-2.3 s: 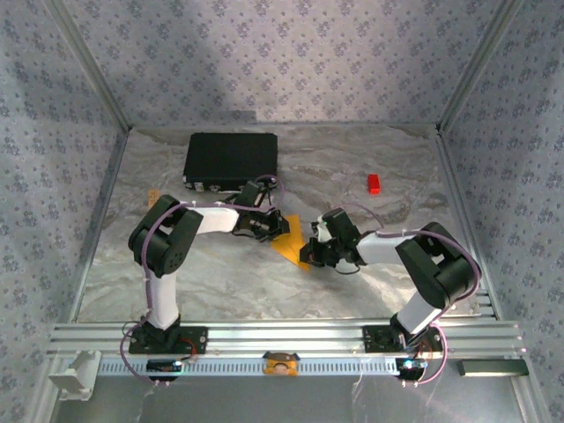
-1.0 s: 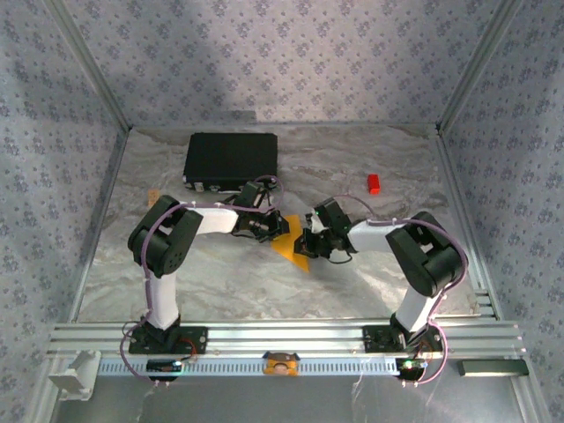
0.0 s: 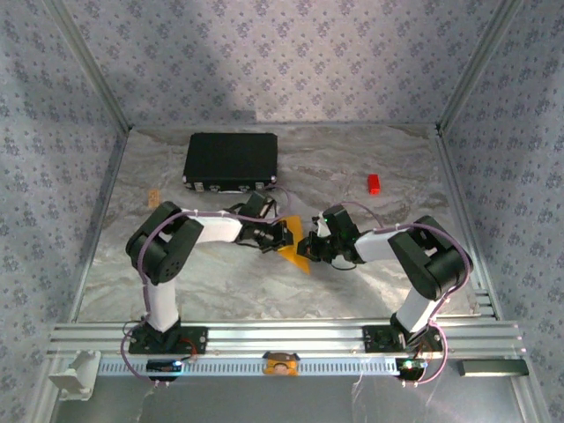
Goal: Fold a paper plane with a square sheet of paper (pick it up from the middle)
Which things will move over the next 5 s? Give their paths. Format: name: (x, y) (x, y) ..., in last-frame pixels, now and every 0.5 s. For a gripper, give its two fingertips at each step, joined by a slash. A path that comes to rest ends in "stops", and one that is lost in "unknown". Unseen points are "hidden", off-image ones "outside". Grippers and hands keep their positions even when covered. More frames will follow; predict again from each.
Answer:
robot's left gripper: (292, 245)/(293, 245) (289, 243)/(290, 243) (291, 242)/(292, 241) (290, 239)/(291, 238) (286, 232)/(287, 231) (277, 222)/(278, 222) (275, 220)/(276, 219) (268, 216)/(270, 215) (290, 228)/(292, 227) (283, 234)/(285, 233) (283, 234)/(285, 234)

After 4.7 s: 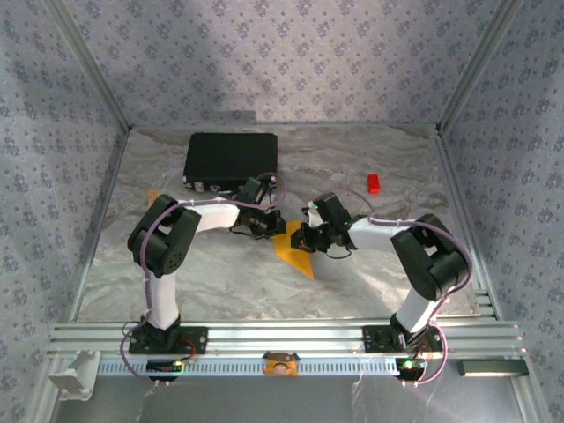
orange folded paper: (293, 246) (293, 246) (293, 247) (293, 246) (293, 246) (293, 246) (293, 246) (293, 246) (293, 246) (293, 245) (300, 231)
robot's left gripper: (283, 234)/(285, 233) (283, 235)/(285, 234) (284, 235)/(285, 235) (283, 234)/(285, 234) (283, 234)/(285, 234) (283, 234)/(285, 234) (283, 234)/(285, 234) (283, 234)/(285, 234) (283, 234)/(285, 234) (283, 234)/(285, 233) (278, 223)/(285, 219)
robot's right gripper: (290, 246)/(291, 246) (297, 258)/(298, 258) (309, 273)/(310, 273) (318, 282)/(323, 284) (311, 273)/(320, 278) (310, 273)/(317, 277) (307, 263)/(314, 268) (306, 263)/(313, 267) (305, 264)/(312, 269) (307, 266)/(311, 268) (312, 259)/(312, 259)

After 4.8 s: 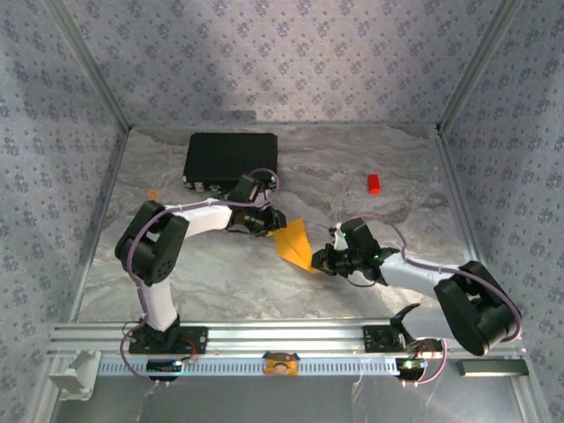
orange folded paper: (293, 243) (310, 218) (318, 220) (294, 242) stops
robot's left gripper: (280, 230)/(286, 228) (262, 220)/(272, 216) (226, 220)/(239, 213) (217, 223)/(230, 215) (232, 229)/(241, 223) (241, 233)/(250, 227) (249, 234)/(258, 229) (261, 234)/(268, 230) (275, 231)/(279, 228) (290, 230)/(294, 228) (290, 236)/(291, 235)
robot's right gripper: (309, 264)/(310, 264) (322, 243)/(323, 243) (329, 250)/(330, 249) (294, 268)/(306, 259) (307, 249)/(309, 249) (300, 252)/(301, 253) (296, 250)/(298, 251) (302, 252)/(302, 252) (294, 251)/(294, 252) stops

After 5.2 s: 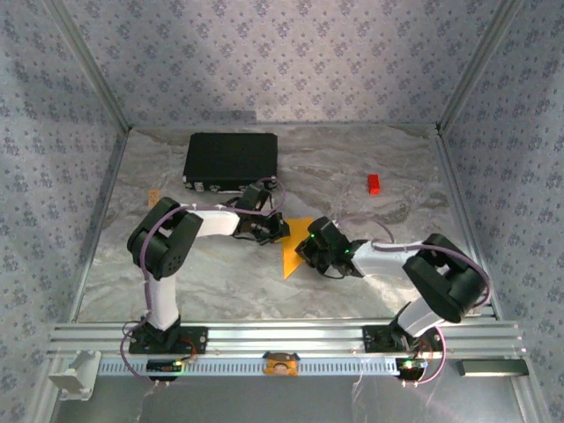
robot's left gripper: (288, 237)/(289, 237) (288, 238)/(290, 237) (288, 238)/(290, 237) (288, 239)/(290, 238) (288, 239)/(290, 239) (288, 239)/(290, 239) (288, 240)/(290, 239) (283, 239)/(291, 235) (290, 259)/(302, 265) (290, 256)/(302, 266) (289, 259)/(294, 263)
robot's right gripper: (298, 251)/(301, 254) (308, 240)/(315, 246) (306, 240)/(314, 245) (311, 236)/(319, 241) (307, 238)/(313, 242) (303, 233)/(310, 238) (304, 235)/(309, 237) (308, 236)/(309, 236) (315, 236)/(315, 237) stops

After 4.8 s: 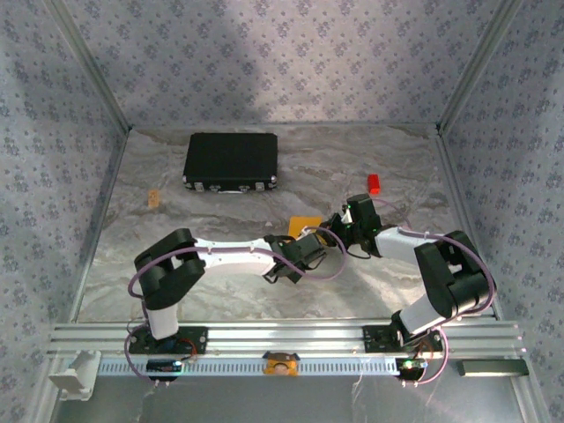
robot's left gripper: (288, 257)/(296, 265) (290, 259)/(294, 263) (291, 260)/(292, 261) (285, 259)/(285, 259) (288, 259)/(288, 259) (293, 258)/(294, 258) (296, 261)/(296, 261) (293, 260)/(293, 260) (292, 259)/(292, 259) (292, 259)/(292, 259) (303, 262)/(303, 262)
robot's right gripper: (315, 234)/(315, 234) (315, 233)/(315, 234) (315, 232)/(316, 233) (333, 221)/(338, 228) (332, 232)/(337, 236) (329, 232)/(333, 235) (313, 238)/(317, 241) (302, 239)/(305, 240) (298, 238)/(301, 240) (299, 235)/(302, 236) (309, 241)/(312, 243)

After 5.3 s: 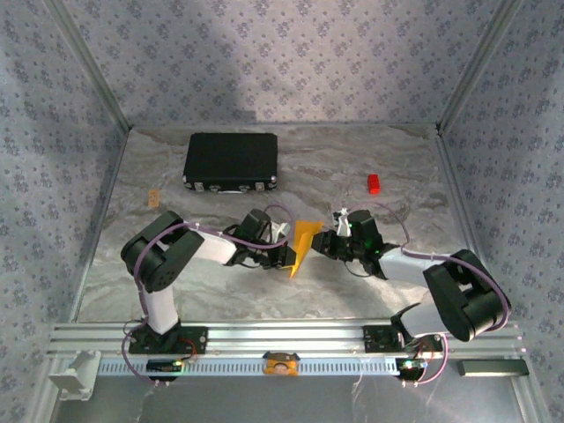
robot's left gripper: (298, 263)/(298, 263) (298, 263)/(298, 263) (296, 262)/(296, 262) (295, 262)/(295, 262) (295, 261)/(295, 261) (294, 261)/(294, 261) (294, 261)/(295, 261) (293, 263)/(297, 261) (289, 266)/(292, 265) (289, 266)/(293, 265) (286, 257)/(292, 254)
robot's right gripper: (309, 243)/(312, 244) (305, 243)/(307, 245) (300, 241)/(302, 243) stops

